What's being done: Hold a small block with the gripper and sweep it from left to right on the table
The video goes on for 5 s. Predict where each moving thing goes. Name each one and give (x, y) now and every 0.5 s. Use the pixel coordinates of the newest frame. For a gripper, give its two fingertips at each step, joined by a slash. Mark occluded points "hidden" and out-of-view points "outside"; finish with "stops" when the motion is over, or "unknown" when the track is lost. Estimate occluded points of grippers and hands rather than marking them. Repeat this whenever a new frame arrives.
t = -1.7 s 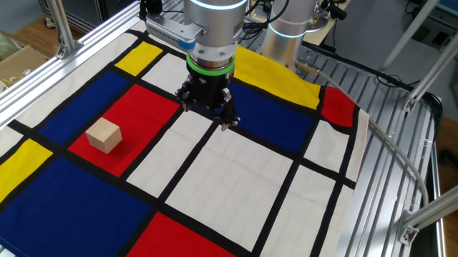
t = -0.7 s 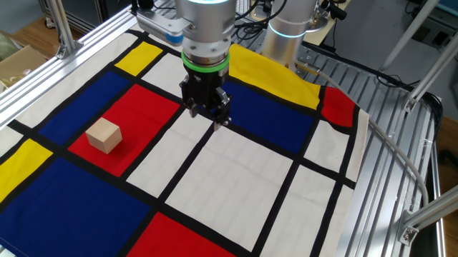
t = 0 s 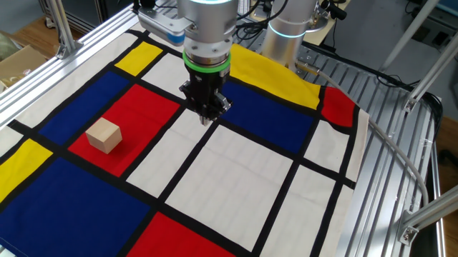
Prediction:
robot gripper: (203, 123)/(206, 124) (198, 124)/(201, 126) (185, 126)/(188, 127) (163, 128)/(166, 130) (145, 129)/(148, 131) (131, 131)/(133, 132) (127, 132)/(130, 133) stops

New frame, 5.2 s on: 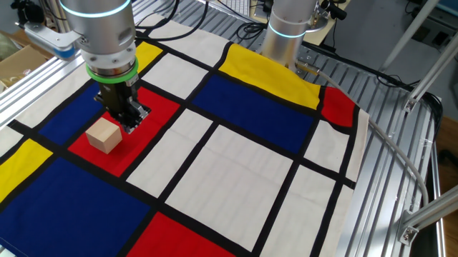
robot gripper: (127, 131)/(130, 133) (127, 131)/(130, 133) (127, 131)/(130, 133) (127, 132)/(130, 133) (127, 133)/(130, 134) (125, 133)/(128, 134) (123, 132)/(126, 134) (122, 132)/(125, 133) (122, 132)/(125, 133) (96, 126)/(99, 128) (93, 125)/(95, 127)

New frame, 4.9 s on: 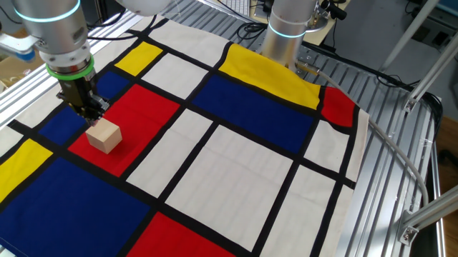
robot gripper: (92, 125)/(94, 126) (97, 127)/(99, 128) (97, 129)/(99, 130) (97, 129)/(99, 131) (97, 129)/(99, 131) (94, 127)/(102, 132) (89, 124)/(107, 134) stops

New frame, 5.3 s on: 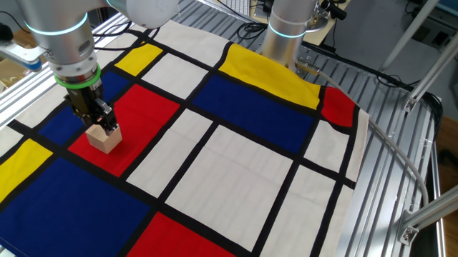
robot gripper: (88, 124)/(108, 135) (89, 125)/(110, 136) (91, 127)/(111, 138) (91, 127)/(111, 138) (91, 127)/(111, 139) (93, 130)/(113, 141) (94, 132)/(114, 143) (94, 133)/(114, 144) (93, 132)/(113, 143) stops

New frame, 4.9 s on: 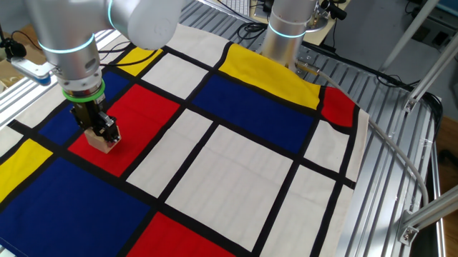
small wooden block: (102, 136) (102, 136) (102, 136) (102, 136) (104, 136) (104, 136) (107, 137) (111, 139) (112, 139) (113, 139) (117, 139)
robot gripper: (92, 133)/(110, 144) (92, 133)/(110, 144) (92, 133)/(110, 144) (92, 133)/(110, 144) (94, 133)/(112, 144) (94, 133)/(112, 145) (98, 134)/(116, 145) (101, 136)/(120, 147) (102, 136)/(121, 147) (102, 136)/(121, 147) (107, 136)/(125, 148)

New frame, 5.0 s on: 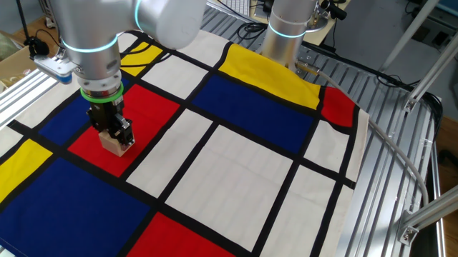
small wooden block: (117, 139) (120, 140) (124, 141) (127, 142) (126, 142) (126, 143) (128, 144) (130, 145) stops
robot gripper: (107, 136)/(125, 148) (110, 137)/(128, 148) (114, 138)/(132, 149) (117, 139)/(134, 149) (116, 140)/(134, 150) (116, 140)/(134, 151) (118, 141)/(136, 152) (119, 142)/(137, 153) stops

